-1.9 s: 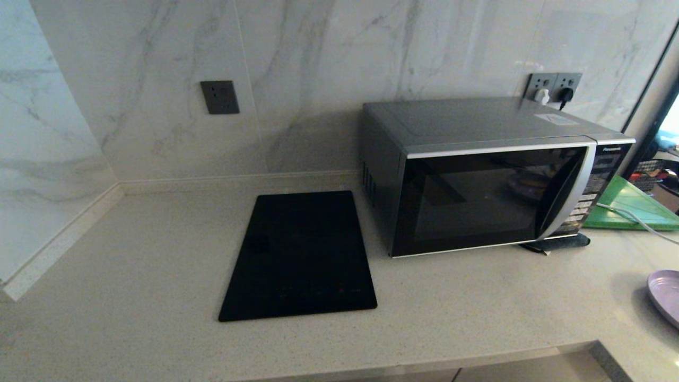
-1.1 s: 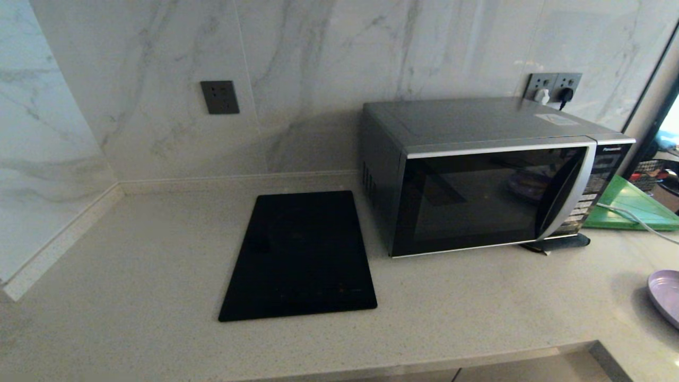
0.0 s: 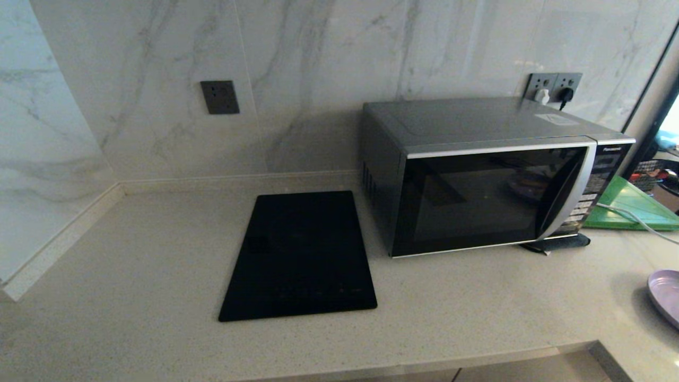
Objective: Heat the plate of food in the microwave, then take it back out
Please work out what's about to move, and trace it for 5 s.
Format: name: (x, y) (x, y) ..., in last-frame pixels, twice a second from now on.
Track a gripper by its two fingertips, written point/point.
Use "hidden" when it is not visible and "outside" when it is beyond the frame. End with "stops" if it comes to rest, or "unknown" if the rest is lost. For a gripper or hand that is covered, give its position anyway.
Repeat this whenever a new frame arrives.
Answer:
robot's right gripper: outside outside outside outside outside (666, 225)/outside (653, 212)/outside (597, 188)/(667, 202) (580, 189)/(644, 202) (563, 185)/(620, 199) (556, 188)/(609, 201)

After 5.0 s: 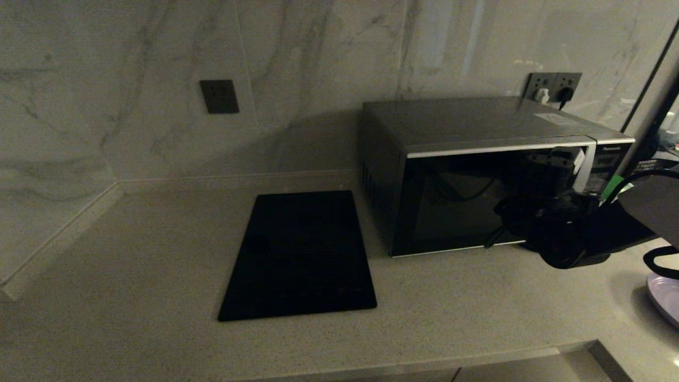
robot's right gripper: (556, 188)/(609, 201) (562, 192)/(615, 205) (566, 197)/(619, 210) (572, 197)/(626, 210) (585, 199)/(611, 206) (588, 201)/(608, 207) (586, 201)/(601, 206) (586, 200)/(589, 200) (577, 192)/(578, 192) (649, 135)/(652, 135) outside

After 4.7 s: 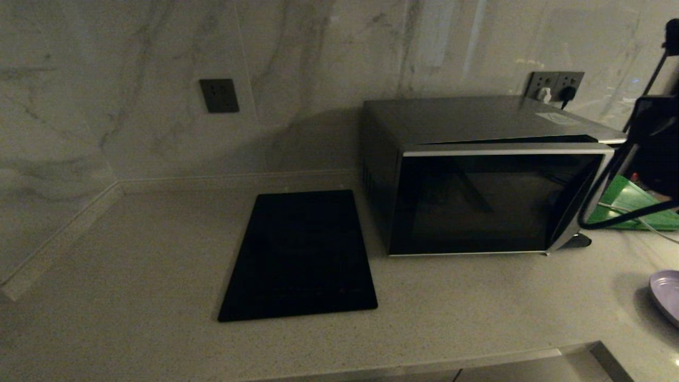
robot's right gripper: outside outside outside outside outside outside outside (608, 118)/(610, 118) (589, 125)/(591, 125) (586, 135)/(587, 135) (594, 144)/(595, 144)

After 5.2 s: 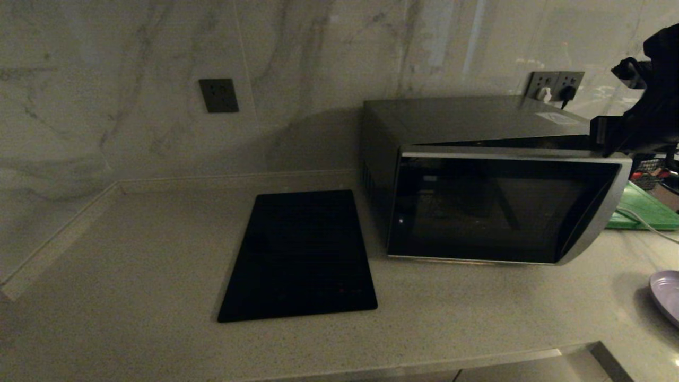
microwave door: (502, 207) (515, 218) (514, 240) (507, 267) (495, 286) (468, 286) (446, 286) stops
robot's right gripper: (597, 151)/(599, 151) (606, 165)/(608, 165) (620, 189)/(621, 189) (623, 231)/(625, 231) (585, 264)/(586, 265) (548, 306)/(548, 305) (502, 310)/(502, 309) (507, 308)/(507, 307) (538, 271)/(538, 271) (673, 218)/(675, 219) outside

